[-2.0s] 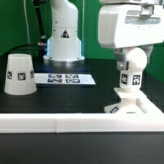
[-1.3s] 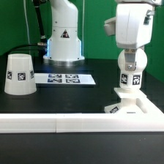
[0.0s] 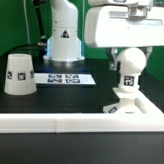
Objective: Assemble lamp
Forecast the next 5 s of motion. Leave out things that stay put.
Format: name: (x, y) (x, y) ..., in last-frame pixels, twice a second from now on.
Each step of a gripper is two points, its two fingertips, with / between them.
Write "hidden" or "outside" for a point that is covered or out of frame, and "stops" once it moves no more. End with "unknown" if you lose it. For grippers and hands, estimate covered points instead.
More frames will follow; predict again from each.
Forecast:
gripper: (118, 69)/(139, 67) (116, 69)/(142, 68) (117, 67)/(145, 68) (122, 67)/(145, 70) (119, 67)/(151, 69) (117, 69)/(150, 68) (122, 69)/(148, 67) (129, 70)/(143, 66) (136, 69)/(139, 64) (136, 69)/(135, 65) (133, 69)/(136, 66)

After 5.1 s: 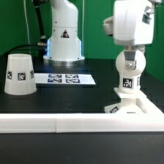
white light bulb: (130, 71) (131, 70) (131, 70) (133, 70) (139, 69) (136, 70) (133, 71) stops
gripper: (131, 68)/(138, 66) (126, 68)/(144, 67) (120, 67)/(145, 67) (120, 67)/(149, 68) (125, 69)/(151, 69) (123, 68)/(155, 69) (120, 69)/(155, 68) (122, 71)/(151, 69) (127, 72)/(142, 69) (129, 72)/(134, 68) (129, 72)/(133, 69)

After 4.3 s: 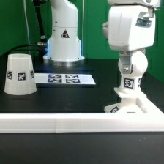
gripper: (128, 72)/(137, 68) (129, 73)/(134, 69) (121, 72)/(133, 69) (121, 71)/(144, 70) (117, 70)/(144, 70) (118, 72)/(146, 73) (123, 71)/(145, 74) (122, 71)/(148, 73) (120, 68)/(154, 67) (117, 69)/(150, 67) (120, 70)/(141, 67)

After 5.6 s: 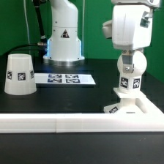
white light bulb: (131, 72) (131, 72) (131, 72) (130, 71) (129, 70) (125, 70) stops
white lamp base: (127, 105) (127, 105) (127, 105) (126, 104) (124, 103) (122, 103) stops
gripper: (129, 72)/(136, 68) (130, 72)/(130, 68) (128, 72)/(130, 69) (120, 71)/(136, 70) (116, 69)/(142, 70) (112, 70)/(144, 70) (111, 63)/(142, 64) (92, 52)/(122, 53) (75, 51)/(104, 51) (65, 51)/(95, 52) (27, 51)/(56, 52)

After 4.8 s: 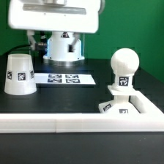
white lamp shade: (20, 75) (20, 75) (20, 75) (20, 75) (20, 75) (21, 74) (22, 74) (28, 70) (59, 57) (74, 46) (91, 33)
gripper: (36, 51)/(66, 52) (27, 51)/(56, 53) (25, 52)/(52, 53) (24, 53)/(50, 53) (21, 59)/(47, 59) (22, 62)/(45, 63) (33, 62)/(34, 62) (41, 61)/(42, 61) (79, 42)/(81, 42) (93, 31)/(95, 31) (105, 18)/(107, 18)

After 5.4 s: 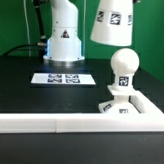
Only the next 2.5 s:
white lamp base: (121, 103) (121, 103) (121, 103) (119, 102) (113, 101) (113, 101)
white lamp shade: (114, 18) (130, 29) (130, 50) (121, 63) (115, 71) (115, 71)
gripper: (128, 4)/(130, 4) (148, 14)/(151, 14) (147, 35)/(150, 35) (139, 48)/(141, 48) (126, 46)/(143, 47) (116, 36)/(149, 39)

